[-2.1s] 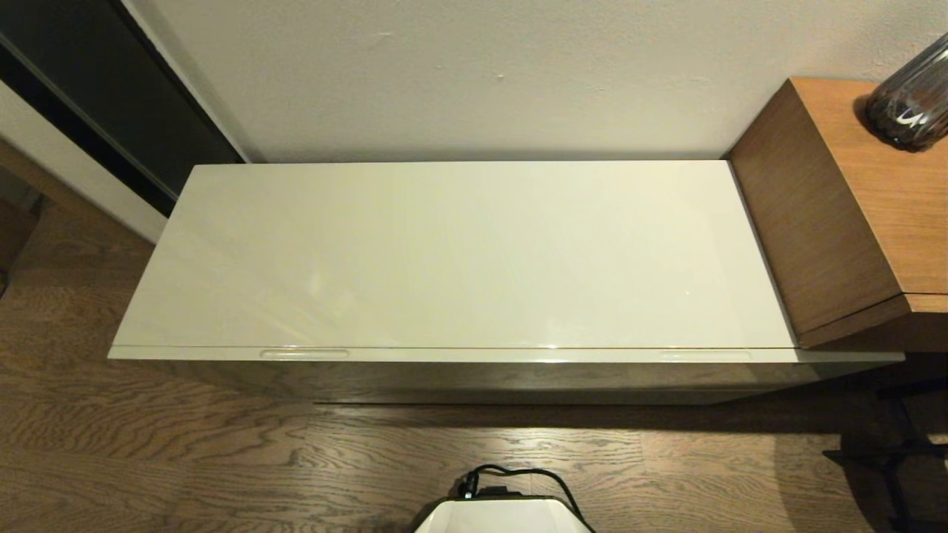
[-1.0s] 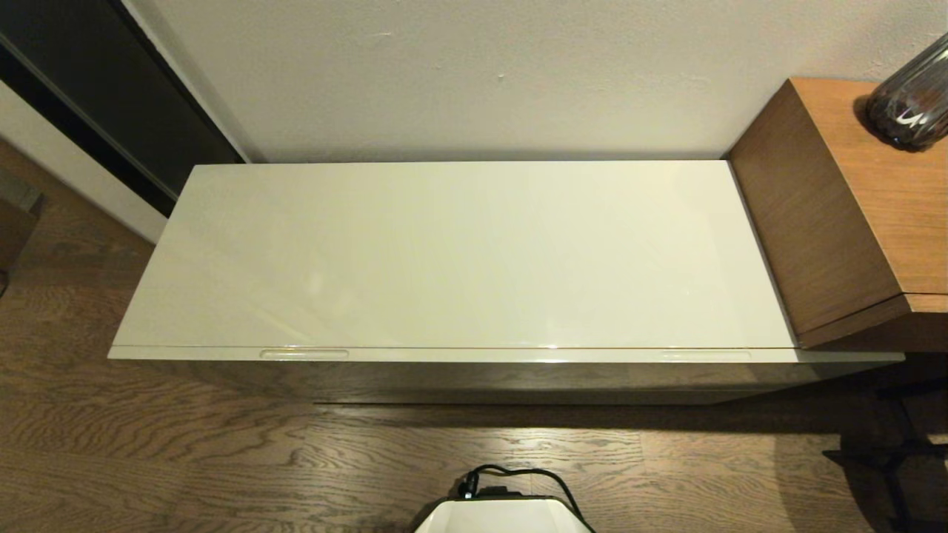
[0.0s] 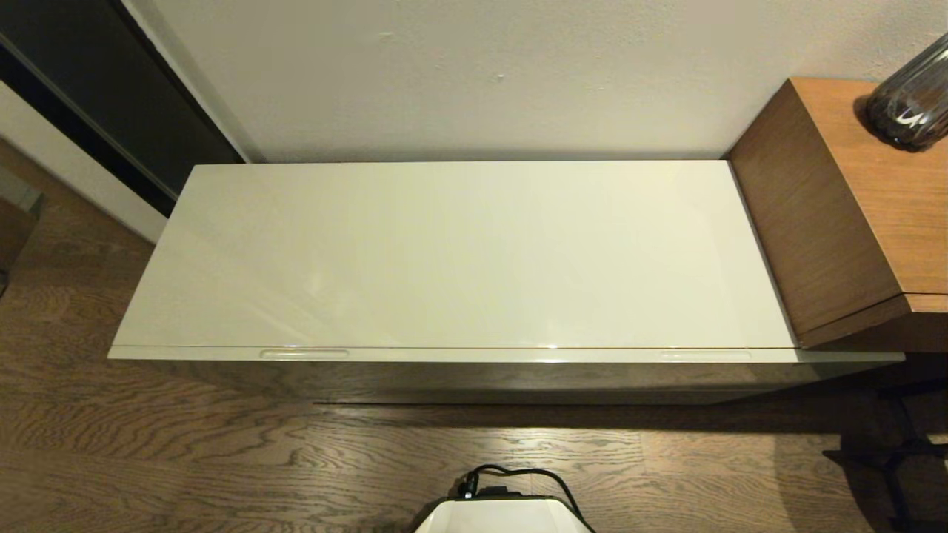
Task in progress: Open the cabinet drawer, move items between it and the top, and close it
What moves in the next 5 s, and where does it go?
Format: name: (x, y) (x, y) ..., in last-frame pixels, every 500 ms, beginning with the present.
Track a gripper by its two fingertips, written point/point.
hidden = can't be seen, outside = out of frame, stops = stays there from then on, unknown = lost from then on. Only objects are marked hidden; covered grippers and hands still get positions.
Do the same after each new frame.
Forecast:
robot's right gripper: outside outside outside outside (838, 387)/(839, 388) (742, 354)/(744, 354) (720, 367)/(721, 367) (710, 359)/(712, 359) (703, 365)/(705, 366) (700, 378)/(702, 379) (700, 381)/(701, 381)

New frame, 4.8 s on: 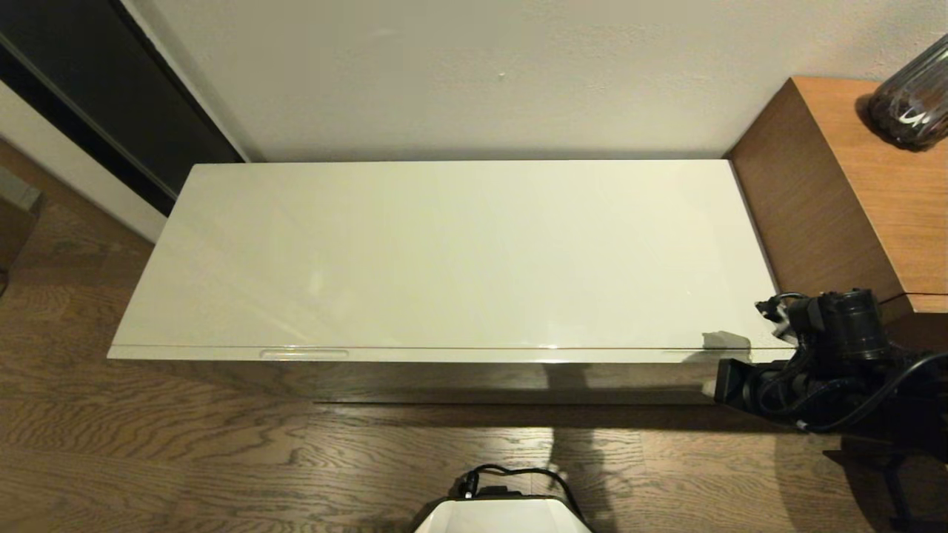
white cabinet drawer: (507, 370) (507, 370) (507, 370) (507, 373) (507, 380) (507, 409) (507, 445) (507, 463) stops
white and blue tissue pack: hidden hidden hidden hidden hidden (583, 385) (590, 439) (593, 464) stops
robot's right gripper: (700, 391)/(701, 391) (705, 359)/(706, 360) (697, 351)/(698, 352) (692, 370)/(693, 371) (696, 406)/(698, 407) (744, 463)/(746, 464) (868, 503)/(870, 504) outside (878, 519)/(880, 521) (845, 511)/(847, 513) (790, 481)/(792, 482)

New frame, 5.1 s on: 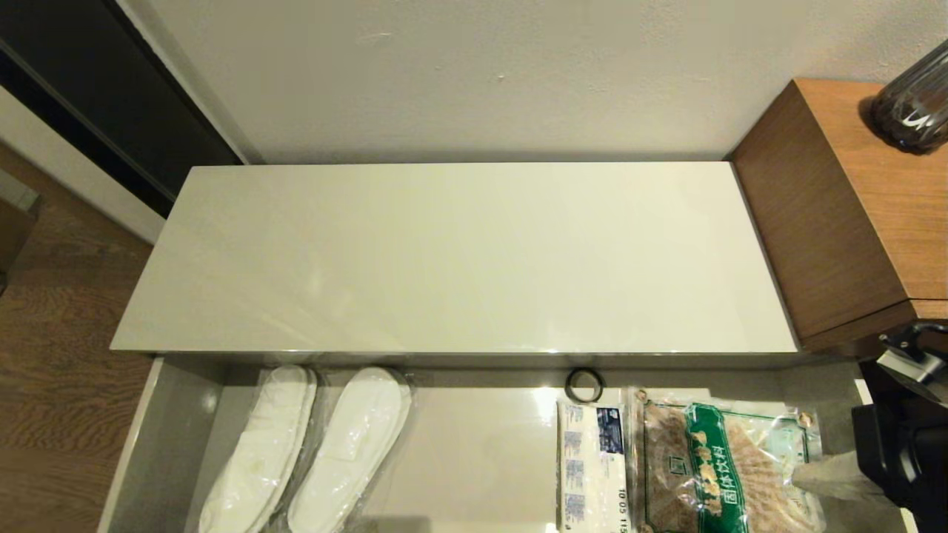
robot's right gripper: (789, 482)/(792, 484) (777, 477)/(780, 478) (705, 438)/(707, 439) (639, 443)/(677, 447) (622, 452)/(680, 459) (618, 447)/(685, 455) (611, 440)/(680, 449) (599, 440)/(667, 449) (595, 446)/(662, 455) (588, 446)/(654, 455) (589, 452)/(654, 461)

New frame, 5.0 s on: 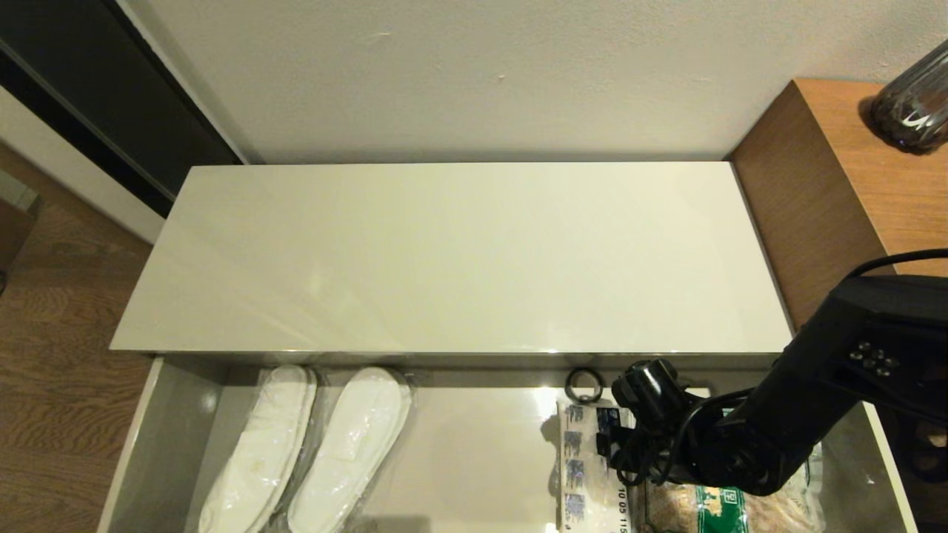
robot's right gripper: (589, 452)/(654, 461) (589, 460)/(655, 467) (591, 464)/(657, 472) (590, 464)/(656, 471) (585, 464)/(651, 470) (579, 469)/(645, 473) (577, 474)/(643, 477) (575, 473)/(640, 476) stops

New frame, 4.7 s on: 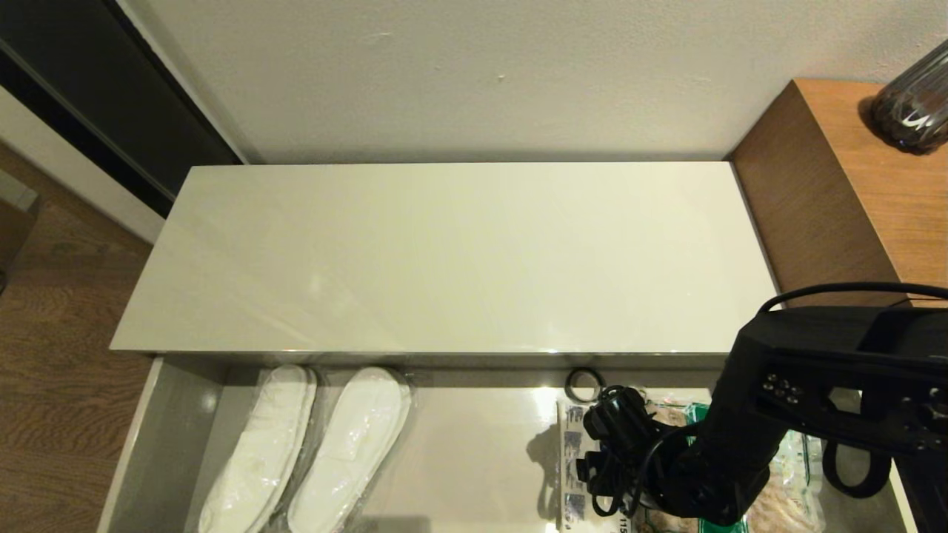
robot's right gripper: (572, 474)/(637, 476) (570, 475)/(634, 476) (570, 479)/(633, 480) (568, 478)/(630, 478) (568, 479)/(630, 479) (568, 479)/(630, 479) (568, 478)/(630, 479) (582, 478)/(615, 478) (593, 478)/(603, 478) (594, 478)/(604, 478) (609, 477)/(619, 477)

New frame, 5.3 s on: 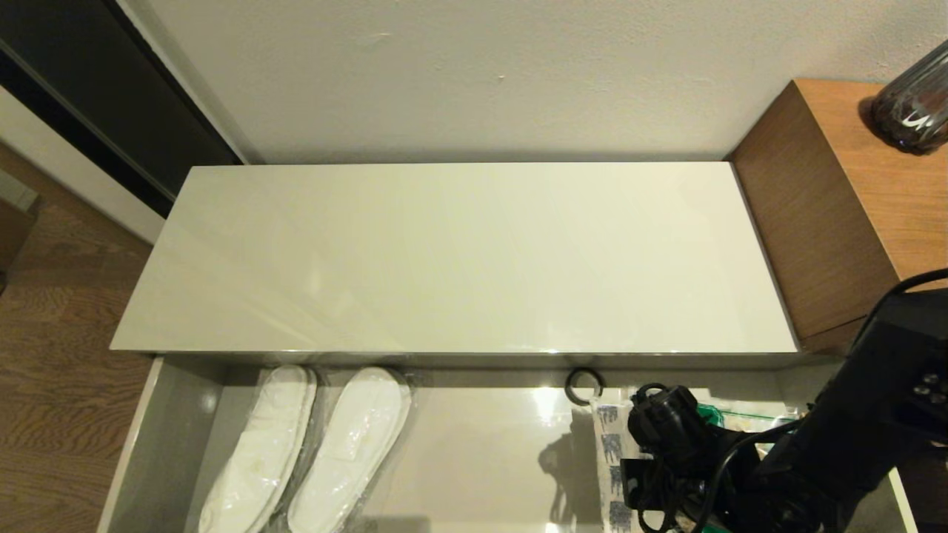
white and blue tissue pack: (638, 480) (662, 464) (677, 453) (708, 433) (714, 330) (701, 310) (687, 290) (678, 277) stops
robot's right gripper: (631, 482)/(642, 482) (654, 469)/(666, 469) (670, 462)/(683, 462) (703, 437)/(717, 437) (706, 330)/(720, 332) (683, 265)/(695, 268) (660, 270)/(690, 276) (667, 265)/(731, 276) (773, 313)/(878, 329) outside outside

